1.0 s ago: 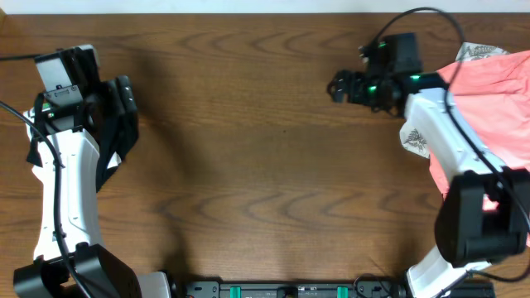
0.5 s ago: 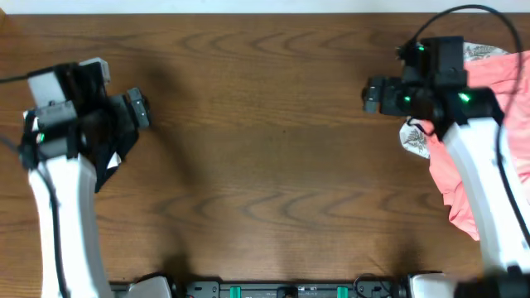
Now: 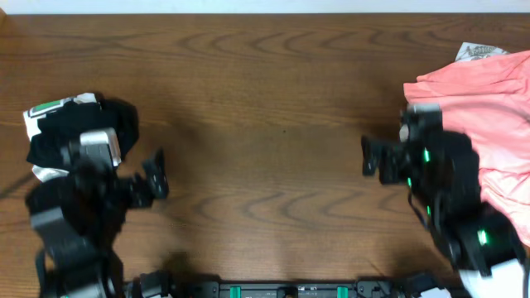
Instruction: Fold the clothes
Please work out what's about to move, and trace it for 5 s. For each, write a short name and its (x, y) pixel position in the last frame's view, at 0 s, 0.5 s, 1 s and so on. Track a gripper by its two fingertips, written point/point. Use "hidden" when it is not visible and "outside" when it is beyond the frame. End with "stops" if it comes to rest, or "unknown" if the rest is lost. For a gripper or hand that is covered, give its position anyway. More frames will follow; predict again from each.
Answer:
robot's left gripper: (110, 156)/(160, 151) (112, 165)/(162, 161) (112, 165)/(162, 161) (112, 165)/(162, 161) (112, 165)/(162, 161) (112, 165)/(162, 161) (112, 165)/(162, 161) (112, 165)/(162, 161) (129, 171)/(179, 173) (143, 163)/(189, 168) (132, 162)/(178, 161)
robot's right gripper: (365, 139)/(412, 136) (375, 171)/(423, 169) (376, 182)/(424, 180) (404, 180)/(454, 185) (393, 170)/(441, 169) (383, 167)/(430, 163) stops

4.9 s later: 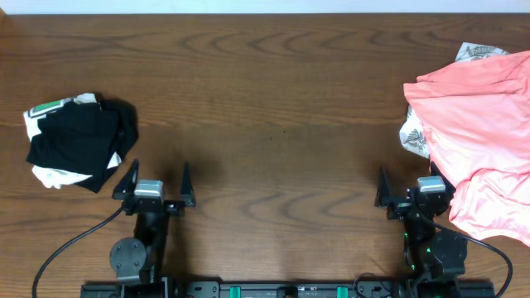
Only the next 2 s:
robot's left gripper: (137, 160)/(183, 161) (134, 171)/(178, 166) stops

